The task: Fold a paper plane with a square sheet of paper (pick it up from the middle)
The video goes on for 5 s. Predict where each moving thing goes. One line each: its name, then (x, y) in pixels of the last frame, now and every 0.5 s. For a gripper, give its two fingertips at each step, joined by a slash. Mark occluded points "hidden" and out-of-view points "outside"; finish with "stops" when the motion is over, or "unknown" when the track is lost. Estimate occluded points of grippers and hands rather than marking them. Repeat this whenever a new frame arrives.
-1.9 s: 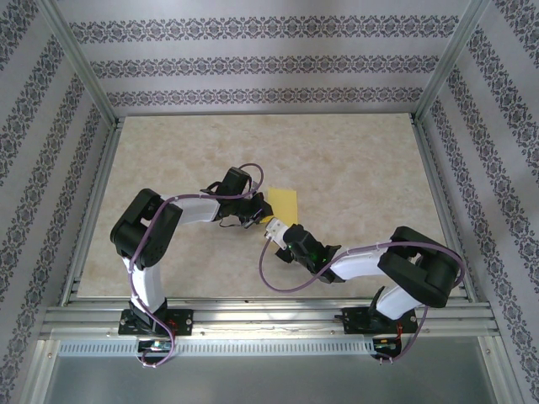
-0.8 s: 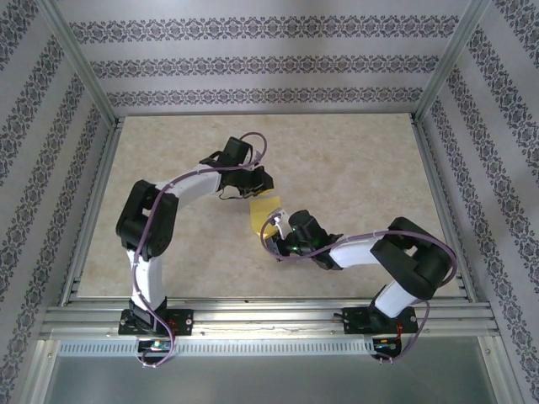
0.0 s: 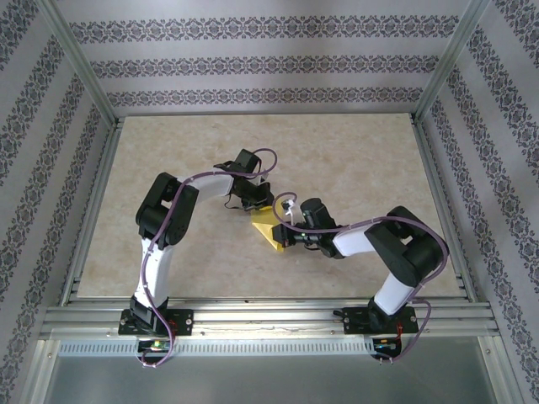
robot's left gripper: (272, 207)/(273, 207) (272, 207)/(273, 207) (273, 208)/(273, 208) (273, 208)/(273, 208) (273, 208)/(273, 208) (272, 202)/(277, 200) (255, 210)/(256, 209) (261, 218)/(261, 218) (263, 226)/(263, 225) stops

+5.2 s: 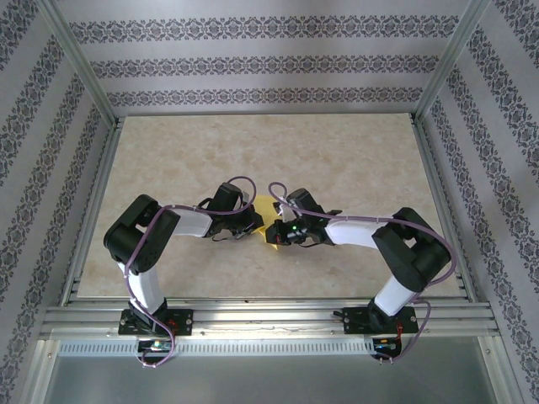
robot's right gripper: (265, 239)/(265, 239) (263, 240)/(263, 240) (265, 242)/(265, 242) (269, 244)/(269, 244) (275, 250)/(275, 250) (279, 247)/(280, 247) (266, 240)/(266, 240) (269, 244)/(269, 244) stops

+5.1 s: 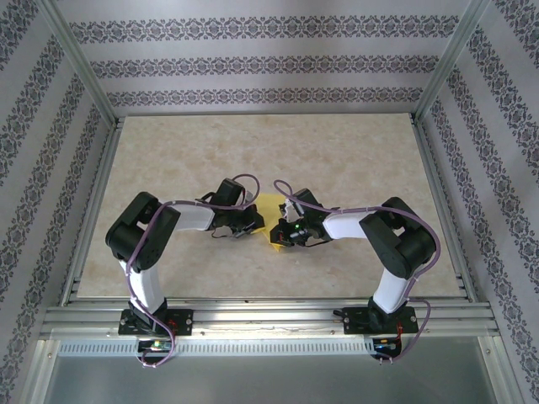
robot's left gripper: (263, 227)/(263, 227) (256, 220)/(256, 220) (246, 210)/(246, 210) (262, 220)/(263, 220) (262, 224)/(262, 223) (261, 224)/(262, 223) (261, 224)/(262, 224) (262, 230)/(262, 230) (253, 218)/(260, 214) (245, 226)/(254, 220) (245, 229)/(255, 223)
robot's right gripper: (270, 242)/(270, 242) (270, 241)/(270, 241) (271, 242)/(271, 242) (272, 243)/(272, 243) (264, 233)/(264, 233) (265, 236)/(266, 237) (277, 253)/(278, 253) (288, 237)/(290, 238) (284, 237)/(290, 239) (283, 237)/(288, 238) (279, 233)/(283, 234)

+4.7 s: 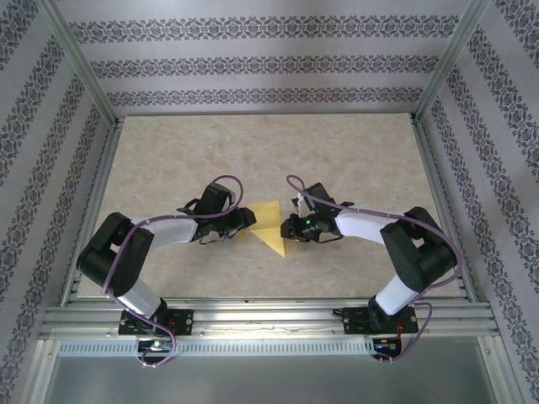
yellow sheet of paper: (268, 225) (265, 223) (268, 221) (268, 221) (268, 220) (268, 220) (269, 217) (272, 216) (274, 215) stops
robot's left gripper: (245, 228)/(254, 222) (246, 229)/(255, 224) (246, 230)/(256, 224) (248, 227)/(257, 221) (248, 227)/(257, 221) (248, 223)/(259, 216) (248, 225)/(258, 219) (249, 225)/(259, 219) (254, 220)/(264, 213) (259, 217)/(267, 211) (263, 213)/(269, 207)
robot's right gripper: (281, 235)/(286, 236) (279, 232)/(280, 233) (280, 228)/(282, 229) (281, 228)/(283, 229) (281, 227)/(281, 228) (281, 223)/(281, 223) (281, 221)/(281, 221) (284, 221)/(284, 221) stops

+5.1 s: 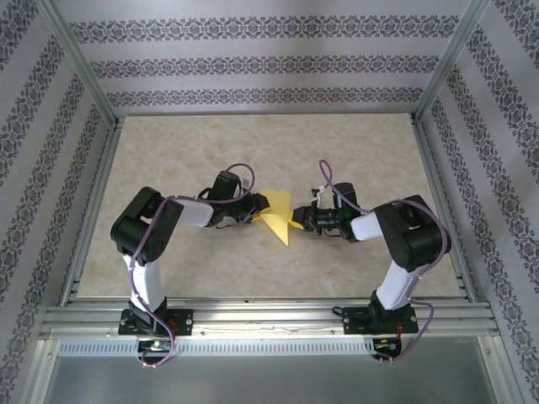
yellow sheet of paper: (275, 213) (276, 213) (277, 213) (275, 213) (267, 214) (260, 215) stops
robot's left gripper: (263, 213)/(269, 207) (267, 208)/(269, 206) (269, 201)/(272, 198) (264, 203)/(265, 202) (254, 209)/(255, 209) (252, 208)/(252, 208) (252, 208)/(252, 208) (252, 208)/(252, 208) (253, 209)/(253, 209) (247, 214)/(256, 206) (249, 210)/(255, 205)
robot's right gripper: (287, 219)/(287, 219) (288, 221)/(288, 222) (289, 224)/(290, 225) (292, 221)/(296, 225) (274, 234)/(282, 229) (265, 243)/(272, 236) (266, 235)/(272, 229) (268, 233)/(270, 230) (269, 231)/(271, 230) (273, 230)/(273, 230) (274, 229)/(274, 229)

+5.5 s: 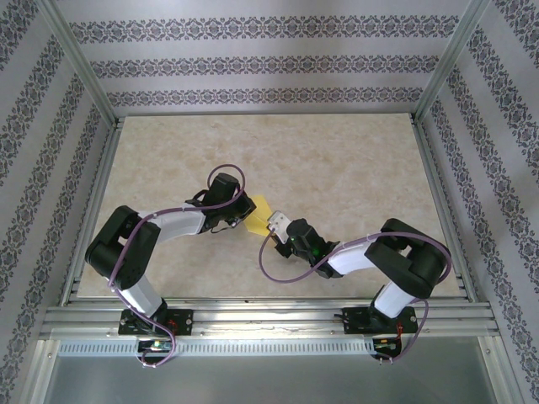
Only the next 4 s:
robot's left gripper: (253, 208)/(253, 208) (249, 210)/(255, 204) (241, 208)/(247, 202) (244, 209)/(248, 206) (251, 213)/(254, 210) (251, 213)/(255, 209) (249, 217)/(250, 216) (250, 218)/(250, 218) (256, 204)/(256, 203)
robot's right gripper: (274, 231)/(275, 230) (274, 232)/(274, 232) (271, 232)/(271, 232) (268, 226)/(268, 226) (264, 226)/(264, 226) (265, 226)/(265, 226) (268, 224)/(268, 224) (271, 224)/(271, 224) (272, 224)/(272, 224)

